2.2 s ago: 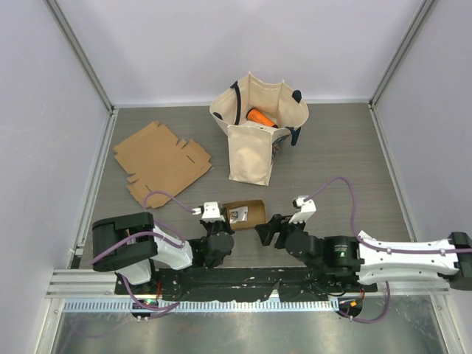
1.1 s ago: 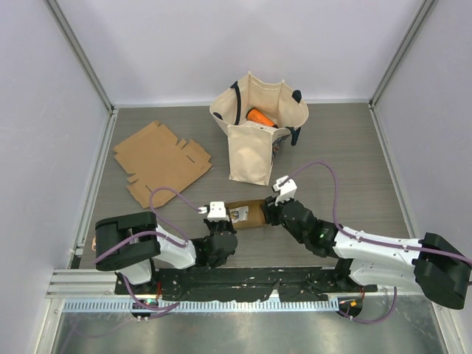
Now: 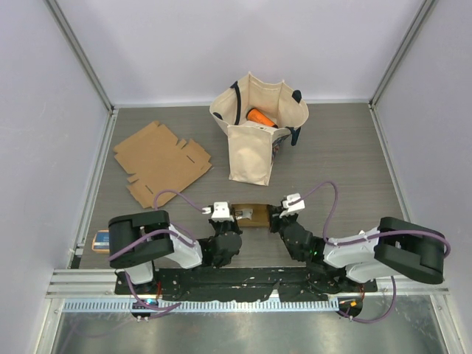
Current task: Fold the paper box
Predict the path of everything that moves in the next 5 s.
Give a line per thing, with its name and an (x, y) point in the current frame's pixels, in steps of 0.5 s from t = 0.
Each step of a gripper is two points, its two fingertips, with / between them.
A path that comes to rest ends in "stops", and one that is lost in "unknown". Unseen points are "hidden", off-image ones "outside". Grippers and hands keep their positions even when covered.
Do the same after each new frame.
small brown cardboard box: (251, 215) (251, 218) (252, 220) (253, 220) (253, 218) (255, 215) (256, 214) (257, 215) (262, 220) (266, 222) (269, 223)
robot's left gripper: (233, 207)/(234, 207) (233, 211)/(233, 211) (234, 212)/(234, 212) (236, 213)/(236, 213) (236, 213)/(236, 213) (232, 220)/(245, 222) (224, 229)/(233, 231) (243, 215)/(249, 215) (256, 221)/(261, 222) (258, 225)/(263, 225) (260, 227)/(265, 228)
robot's right gripper: (269, 206)/(269, 205) (256, 212)/(269, 210) (265, 239)/(277, 243) (263, 216)/(267, 227) (261, 208)/(262, 215) (263, 217)/(263, 219) (264, 217)/(264, 221) (263, 217)/(266, 227) (266, 227)/(273, 234) (280, 229)/(291, 234) (283, 223)/(297, 227)

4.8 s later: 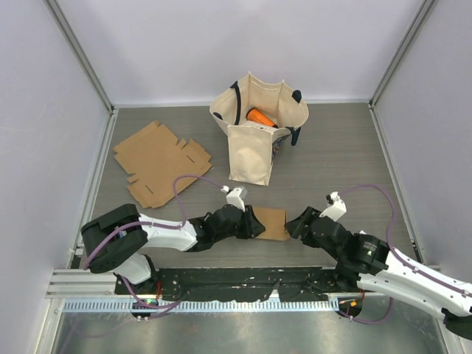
small brown cardboard box: (268, 223) (269, 223) (265, 221) (259, 219) (257, 220) (256, 223) (260, 221) (261, 221) (261, 224) (258, 223) (259, 220)
robot's left gripper: (259, 227)/(265, 227) (259, 227)/(266, 228) (260, 226)/(269, 227) (234, 205)/(246, 204) (226, 215)/(238, 214) (231, 218)/(238, 217) (230, 219)/(239, 218) (223, 214)/(238, 211) (231, 212)/(243, 209) (237, 215)/(248, 212) (237, 214)/(248, 211)
robot's right gripper: (286, 226)/(299, 231) (284, 221)/(293, 223) (281, 219)/(282, 220) (277, 220)/(278, 220) (276, 222)/(279, 223) (275, 222)/(285, 223) (282, 218)/(293, 219) (272, 214)/(285, 216) (274, 224)/(280, 225) (277, 221)/(278, 222) (281, 221)/(281, 221)

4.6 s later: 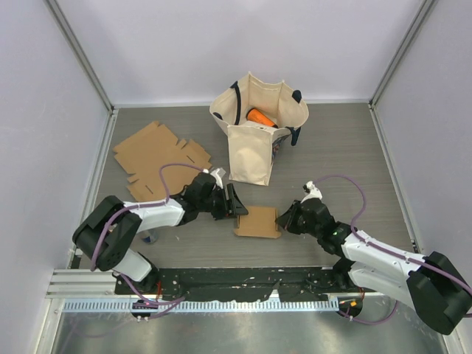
small brown cardboard box: (258, 222) (260, 220) (259, 221) (245, 228) hidden hidden (242, 226) (245, 228) (248, 230) (252, 233) (252, 233)
robot's left gripper: (236, 215)/(247, 211) (239, 215)/(250, 211) (246, 213)/(251, 211) (230, 219)/(234, 213) (228, 229)/(230, 222) (229, 229)/(231, 222) (226, 226)/(230, 214) (202, 204)/(208, 201) (222, 208)/(229, 211) (230, 211)/(235, 215) (236, 211)/(240, 215)
robot's right gripper: (278, 221)/(278, 221) (281, 221)/(281, 221) (282, 221)/(291, 224) (239, 241)/(256, 224) (241, 237)/(253, 217) (241, 239)/(251, 219) (244, 231)/(249, 223) (245, 232)/(250, 225) (247, 237)/(252, 230) stops

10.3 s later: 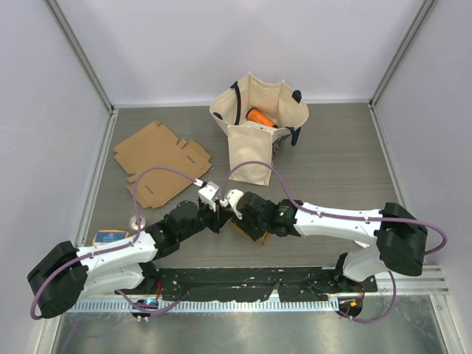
small brown cardboard box: (250, 229) (249, 228) (249, 229) (248, 229) (248, 229) (248, 229) (246, 232) (244, 236) (241, 240) (238, 237) (234, 234)
robot's left gripper: (233, 213)/(233, 213) (232, 214)/(232, 214) (231, 215)/(231, 215) (232, 215)/(232, 215) (232, 215)/(232, 215) (232, 215)/(232, 216) (229, 216)/(229, 216) (228, 220)/(228, 220) (228, 221)/(229, 221) (227, 220)/(228, 221) (213, 218)/(223, 222)
robot's right gripper: (247, 231)/(252, 224) (246, 232)/(259, 217) (264, 229)/(273, 226) (268, 234)/(271, 232) (269, 234)/(269, 234) (269, 230)/(269, 230) (265, 230)/(265, 230) (253, 239)/(271, 234) (240, 243)/(256, 226) (241, 239)/(250, 228) (235, 232)/(243, 224)

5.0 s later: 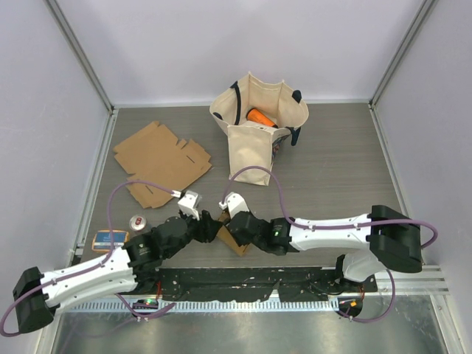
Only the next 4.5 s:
small brown cardboard box: (234, 234) (239, 234) (240, 235) (241, 236) (241, 236) (241, 236) (242, 235) (243, 235) (227, 234) (216, 235)
robot's left gripper: (211, 218)/(222, 222) (210, 230)/(213, 230) (218, 236)/(220, 237) (227, 235)/(229, 235) (246, 234)/(246, 234) (246, 235)/(246, 235) (246, 235)/(246, 235) (247, 235)/(247, 235) (248, 234)/(249, 234) (240, 236)/(243, 237)
robot's right gripper: (235, 231)/(243, 223) (239, 231)/(251, 224) (243, 232)/(261, 224) (246, 230)/(261, 226) (260, 230)/(265, 230) (270, 240)/(273, 241) (266, 236)/(268, 236) (258, 237)/(259, 236) (253, 239)/(254, 239) (247, 235)/(249, 236)

